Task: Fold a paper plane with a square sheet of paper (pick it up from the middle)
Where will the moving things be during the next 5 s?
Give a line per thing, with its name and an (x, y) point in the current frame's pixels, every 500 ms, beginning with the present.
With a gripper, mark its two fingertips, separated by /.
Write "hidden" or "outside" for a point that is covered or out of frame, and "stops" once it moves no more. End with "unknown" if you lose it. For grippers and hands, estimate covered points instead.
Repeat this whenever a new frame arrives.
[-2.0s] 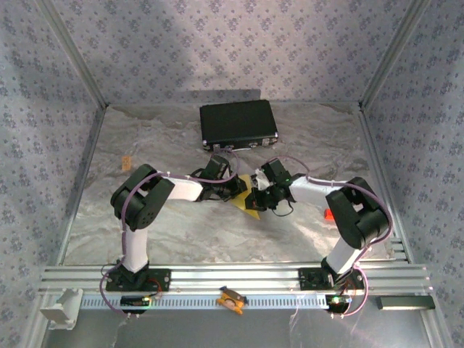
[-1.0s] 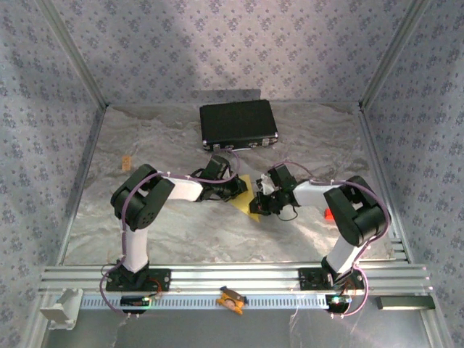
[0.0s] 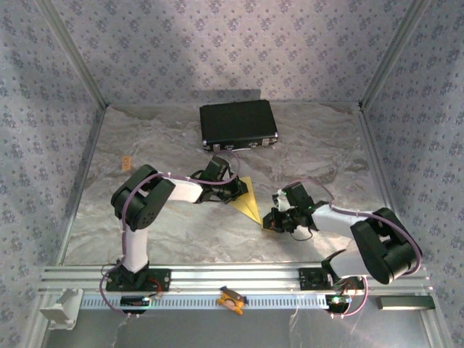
robot's left gripper: (246, 193)/(247, 192) (246, 193)/(248, 192) (246, 193)/(248, 192) (247, 193)/(249, 191) (251, 196)/(251, 196) (247, 196)/(247, 196) (240, 188)/(241, 188) (234, 182)/(234, 181) (233, 181)/(233, 180) (232, 180)/(233, 179) (228, 176)/(230, 175)
robot's right gripper: (262, 226)/(262, 226) (251, 205)/(251, 206) (249, 206)/(249, 206) (251, 207)/(251, 207) stops

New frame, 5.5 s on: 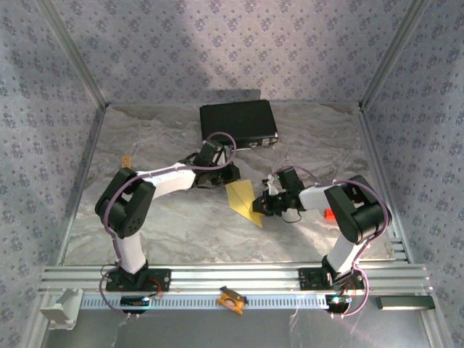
robot's left gripper: (237, 177)/(239, 176) (242, 189)/(243, 189) stops
robot's right gripper: (251, 211)/(251, 211) (252, 211)/(252, 212) (243, 204)/(243, 204) (252, 215)/(252, 215) (250, 208)/(250, 208) (249, 212)/(249, 213) (259, 227)/(259, 227) (266, 231)/(267, 231) (256, 217)/(257, 217) (260, 227)/(260, 228) (263, 228)/(264, 229)

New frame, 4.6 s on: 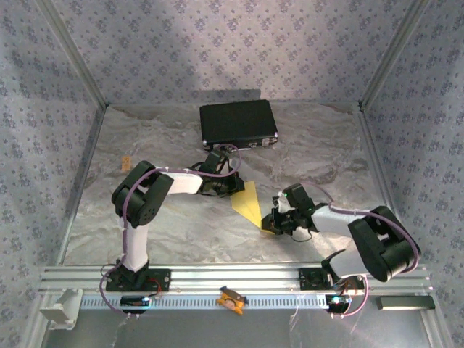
folded yellow paper: (246, 202) (246, 202) (246, 202) (246, 202) (246, 202) (246, 202) (247, 200) (250, 191) (253, 184) (255, 182) (253, 187)
robot's left gripper: (243, 189)/(244, 189) (243, 189)/(244, 189) (243, 189)/(244, 189) (243, 189)/(243, 189) (243, 189)/(243, 189) (243, 189)/(243, 189) (243, 189)/(244, 189) (234, 183)/(242, 180) (210, 176)/(220, 172) (194, 179)/(204, 174) (181, 182)/(193, 176)
robot's right gripper: (260, 228)/(261, 228) (263, 227)/(264, 228) (262, 223)/(267, 226) (260, 226)/(265, 230) (258, 222)/(263, 226) (258, 215)/(262, 219) (258, 216)/(260, 218) (261, 212)/(261, 212) (266, 204)/(266, 203) (274, 203)/(274, 202) (254, 215)/(257, 213)

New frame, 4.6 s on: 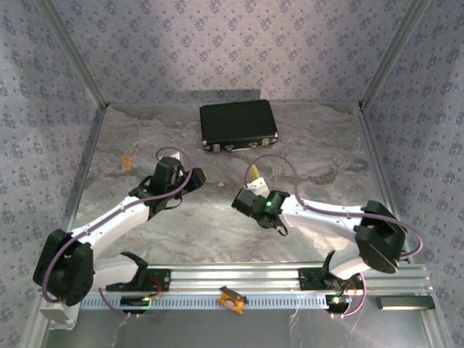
folded yellow paper: (256, 181) (253, 188) (249, 196) (248, 199) (251, 199) stops
robot's left gripper: (191, 180)/(202, 175) (180, 182)/(192, 176) (184, 184)/(195, 178) (192, 187)/(201, 182) (194, 189)/(203, 184) (211, 188)/(216, 185) (243, 185)/(246, 184) (245, 190)/(247, 189) (244, 193)/(245, 192) (243, 193)/(245, 192) (248, 190)/(251, 189)
robot's right gripper: (271, 204)/(271, 204) (249, 219)/(254, 215) (248, 209)/(254, 208) (251, 210)/(252, 211) (248, 207)/(248, 207) (264, 196)/(264, 196) (270, 199)/(271, 200) (265, 203)/(269, 206) (262, 203)/(268, 208) (261, 204)/(262, 205) (256, 207)/(256, 208)

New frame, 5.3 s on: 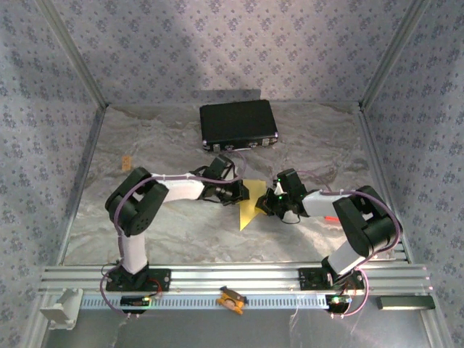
robot's left gripper: (248, 199)/(249, 199) (244, 203)/(245, 203) (244, 203)/(245, 203) (244, 203)/(245, 203) (243, 203)/(245, 202) (239, 196)/(242, 194) (243, 197)/(246, 196) (244, 198)/(246, 197) (244, 198)/(246, 197) (244, 198)/(246, 197) (242, 190)/(249, 188)
robot's right gripper: (256, 207)/(256, 207) (264, 197)/(269, 202) (260, 199)/(265, 204) (257, 192)/(261, 195) (258, 193)/(259, 194) (264, 198)/(264, 199) (263, 200)/(264, 202) (259, 195)/(263, 200) (259, 196)/(262, 200) (260, 194)/(261, 196) (262, 194)/(262, 195)

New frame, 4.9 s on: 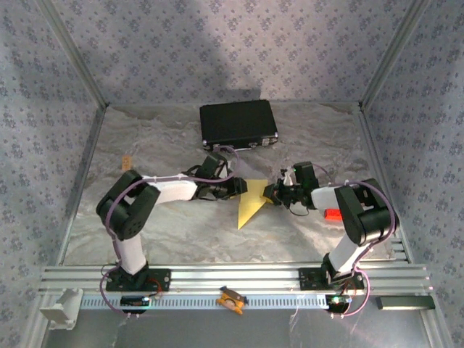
robot's left gripper: (241, 193)/(247, 191) (243, 205)/(253, 207) (244, 211)/(254, 217) (244, 213)/(253, 218) (243, 213)/(250, 217) (244, 213)/(248, 216) (244, 213)/(249, 216) (244, 213)/(249, 216) (245, 213)/(247, 215) stops
robot's right gripper: (261, 195)/(261, 195) (264, 194)/(264, 194) (264, 194)/(264, 194) (263, 193)/(264, 194) (263, 193)/(263, 193) (263, 193)/(263, 193) (263, 193)/(263, 193) (263, 193)/(263, 193) (263, 193)/(263, 193) (270, 184)/(274, 190) (273, 185)/(277, 191)

